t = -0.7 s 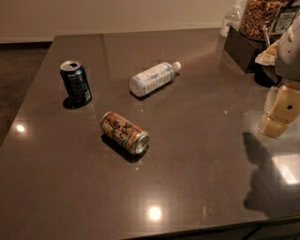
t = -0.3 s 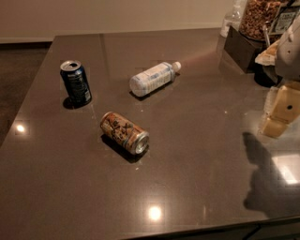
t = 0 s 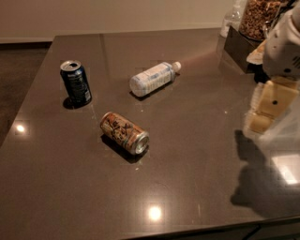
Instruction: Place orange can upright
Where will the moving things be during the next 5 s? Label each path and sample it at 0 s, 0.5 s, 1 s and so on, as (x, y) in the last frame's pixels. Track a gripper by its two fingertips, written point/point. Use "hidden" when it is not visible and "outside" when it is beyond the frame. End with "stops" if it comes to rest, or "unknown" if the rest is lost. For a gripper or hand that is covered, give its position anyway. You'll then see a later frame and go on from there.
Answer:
orange can: (125, 133) (125, 133) (125, 133) (125, 133) (125, 133) (125, 133) (125, 133) (124, 130) (123, 125) (124, 118) (125, 110)
robot gripper: (251, 136)/(255, 105) (208, 126)/(213, 96) (174, 127)/(181, 97) (145, 133)/(154, 102) (128, 138)/(140, 106) (118, 143)/(134, 110) (108, 147)/(127, 115) (113, 138)/(122, 119) (113, 133)/(121, 113) (115, 126)/(122, 106) (116, 116)/(124, 96)

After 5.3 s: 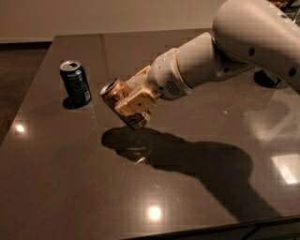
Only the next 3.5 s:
orange can: (125, 104) (126, 103) (126, 103) (126, 103) (127, 105) (127, 106) (130, 110) (132, 113)
robot gripper: (118, 110)/(125, 90) (119, 109)/(127, 89) (121, 109)/(129, 88) (123, 109)/(130, 88) (123, 111)/(131, 90) (124, 113)/(132, 91) (125, 123)/(135, 86) (125, 132)/(138, 79)

